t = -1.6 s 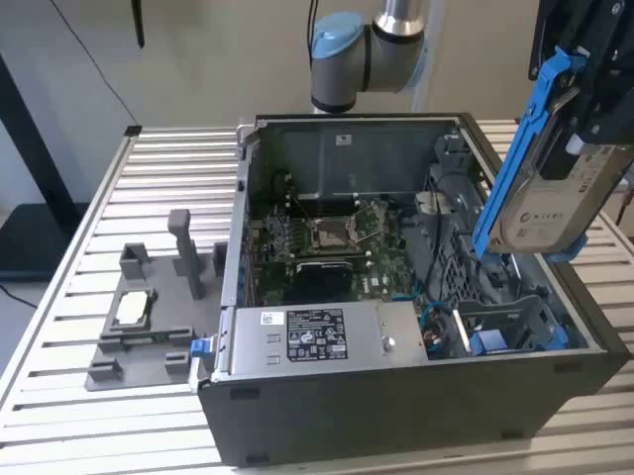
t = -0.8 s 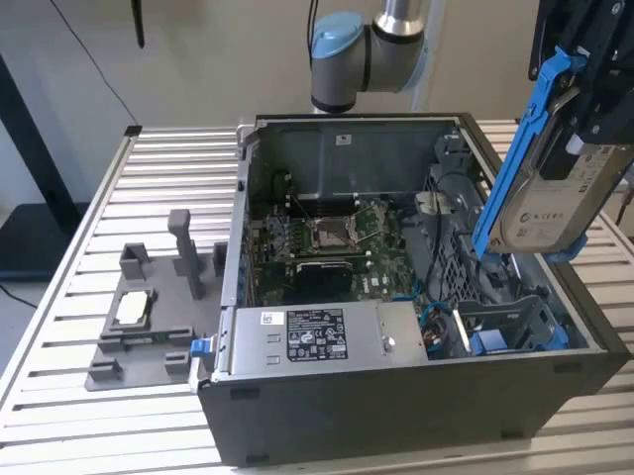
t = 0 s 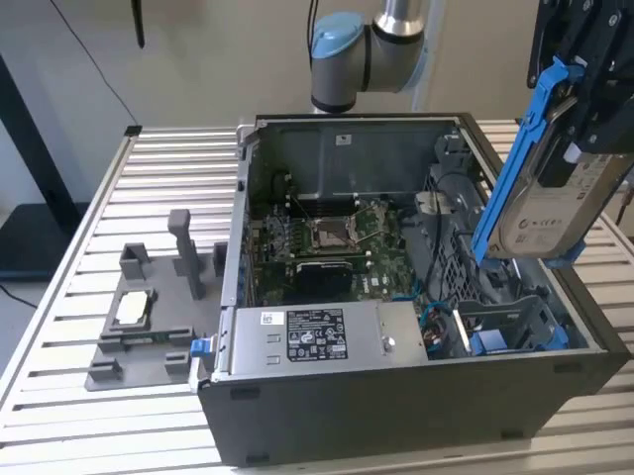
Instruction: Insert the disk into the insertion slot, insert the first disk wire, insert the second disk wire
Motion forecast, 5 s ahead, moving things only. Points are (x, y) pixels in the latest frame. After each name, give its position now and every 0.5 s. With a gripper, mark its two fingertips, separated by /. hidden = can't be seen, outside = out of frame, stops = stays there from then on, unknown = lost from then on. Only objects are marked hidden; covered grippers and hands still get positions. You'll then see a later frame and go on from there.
hard disk in blue caddy: (546, 180) (543, 188) (540, 197) (536, 205) (534, 213) (532, 222) (530, 231) (528, 239) (526, 248) (525, 254) (523, 259)
black Robotiq gripper: (551, 184)/(542, 172) (547, 193)/(538, 181) (542, 202)/(534, 189) (538, 211)/(530, 198) (535, 220)/(527, 207) (534, 229)/(526, 216) (532, 238)/(525, 225) (531, 248)/(523, 234) (530, 257)/(522, 244) (529, 263)/(521, 249) (528, 267)/(520, 254)

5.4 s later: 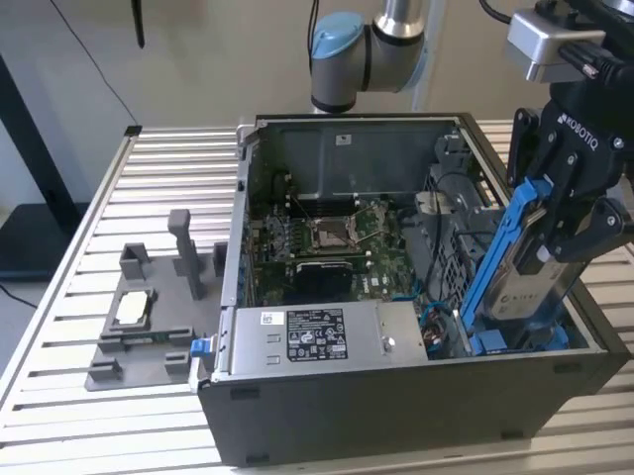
hard disk in blue caddy: (522, 263) (520, 271) (517, 279) (515, 286) (512, 294) (512, 294) (512, 294) (512, 294) (511, 292) (508, 301) (503, 316)
black Robotiq gripper: (527, 271)/(519, 257) (526, 274)/(518, 260) (525, 278)/(517, 263) (523, 281)/(515, 266) (522, 284)/(514, 269) (522, 283)/(514, 268) (522, 283)/(514, 268) (522, 282)/(513, 266) (519, 279)/(506, 257) (518, 276)/(503, 252) (519, 274)/(502, 249)

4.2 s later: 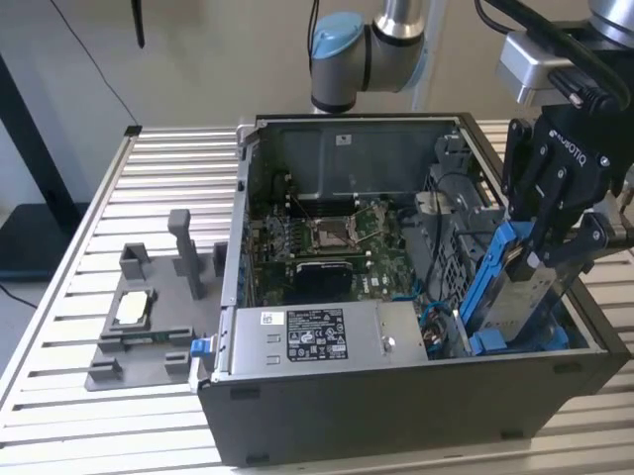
hard disk in blue caddy: (510, 292) (506, 307) (501, 322) (497, 337) (494, 346) stops
black Robotiq gripper: (518, 278)/(503, 253) (518, 275)/(502, 251) (519, 273)/(502, 248) (519, 270)/(501, 246) (518, 265)/(500, 241) (514, 258)/(498, 233) (510, 251)/(496, 225) stops

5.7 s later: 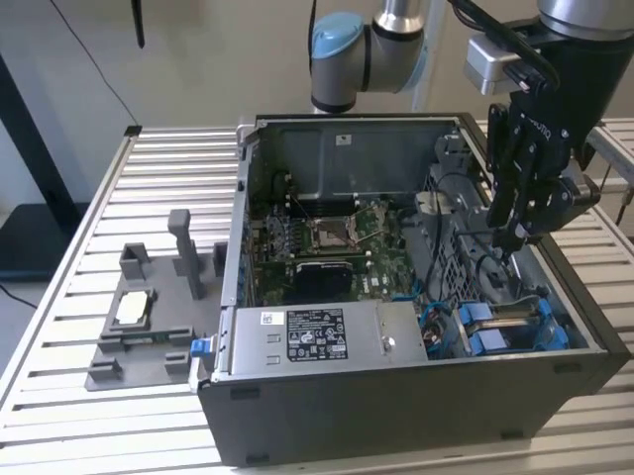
black disk cable: (485, 247) (485, 247) (485, 247) (485, 247) (486, 248) (488, 249) (490, 250) (492, 252) (495, 254) stops
black Robotiq gripper: (508, 249)/(493, 226) (504, 247)/(496, 234) (502, 245)/(498, 239) (502, 245)/(498, 239) (503, 247)/(499, 241) (506, 253)/(502, 247) (509, 259)/(505, 253) (514, 268)/(510, 262) (519, 277)/(515, 271) (522, 282)/(518, 276) (525, 287)/(521, 280)

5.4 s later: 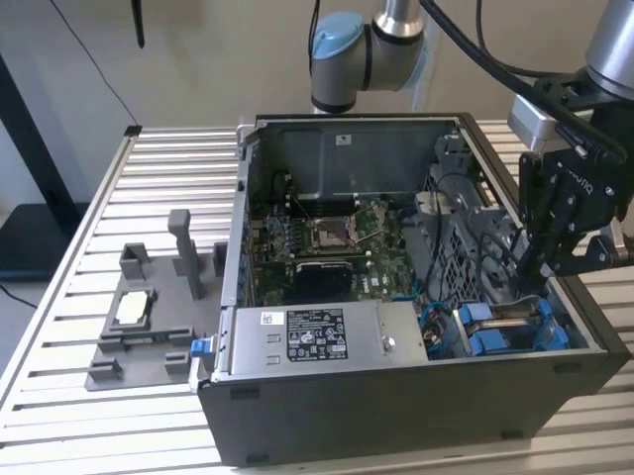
black Robotiq gripper: (527, 291)/(523, 284) (526, 295)/(522, 288) (525, 299)/(522, 292) (525, 303)/(521, 296) (524, 305)/(520, 298) stops

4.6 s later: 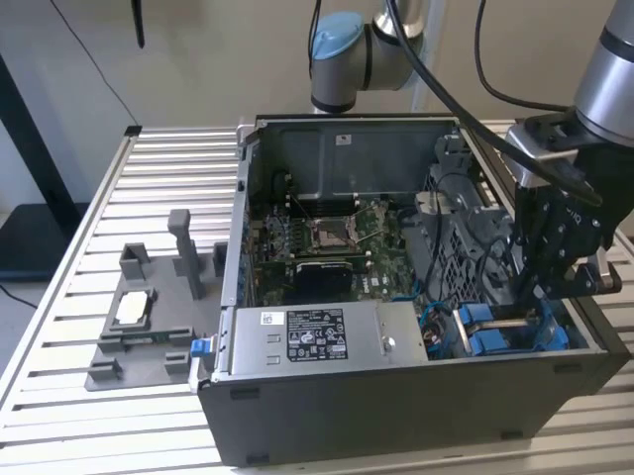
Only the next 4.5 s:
black Robotiq gripper: (522, 306)/(518, 299) (521, 306)/(517, 299) (520, 307)/(516, 300) (519, 307)/(515, 300) (524, 313)/(514, 297) (529, 315)/(514, 294) (533, 309)/(516, 288) (537, 299)/(517, 275) (544, 286)/(526, 263) (548, 279)/(532, 256)

